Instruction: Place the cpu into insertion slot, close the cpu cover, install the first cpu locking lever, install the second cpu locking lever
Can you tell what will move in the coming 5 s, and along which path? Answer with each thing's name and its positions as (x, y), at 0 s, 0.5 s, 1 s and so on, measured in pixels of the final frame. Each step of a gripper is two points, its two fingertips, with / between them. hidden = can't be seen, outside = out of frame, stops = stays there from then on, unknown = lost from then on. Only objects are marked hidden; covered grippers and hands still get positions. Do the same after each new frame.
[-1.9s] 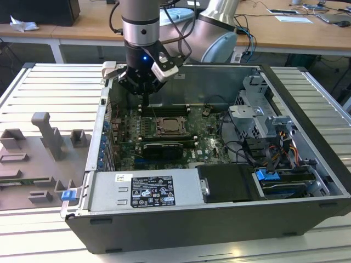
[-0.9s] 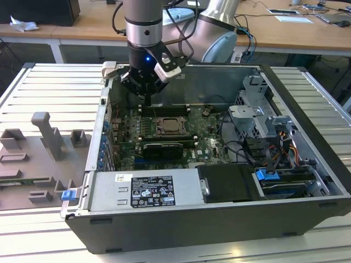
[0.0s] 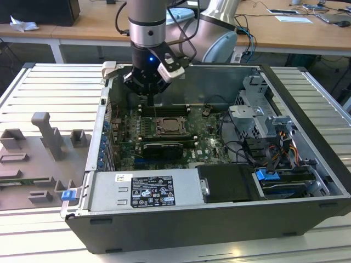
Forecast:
metal cpu locking lever: (155, 111) (156, 111) (156, 111) (156, 111) (157, 111) (157, 111) (159, 111) (164, 112) (167, 113) stops
gripper: (151, 106)/(151, 106) (152, 106)/(151, 106) (152, 106)/(152, 106) (153, 106)/(153, 106) (154, 106)/(154, 106) (155, 106)/(155, 106) (156, 106)/(155, 106) (157, 106)/(157, 106) (161, 106)/(160, 106) stops

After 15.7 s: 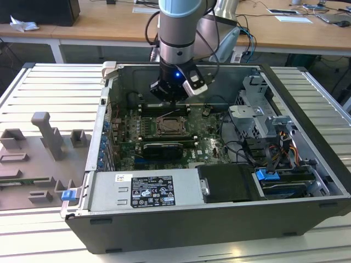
gripper: (173, 110)/(173, 110) (174, 111)/(174, 111) (175, 112)/(175, 112) (176, 114)/(176, 114) (176, 115)/(176, 115) (176, 116)/(176, 116) (176, 117)/(176, 117) stops

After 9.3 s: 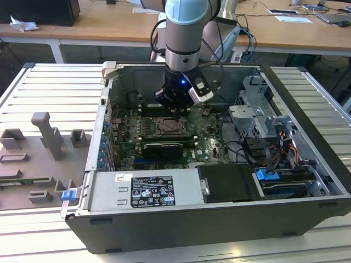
gripper: (177, 118)/(177, 118) (177, 118)/(177, 118) (178, 115)/(177, 115) (178, 117)/(178, 117) (178, 119)/(178, 119) (179, 115)/(178, 115) (179, 114)/(179, 114) (179, 116)/(179, 116) (180, 120)/(179, 120) (180, 121)/(180, 121) (179, 126)/(179, 126)

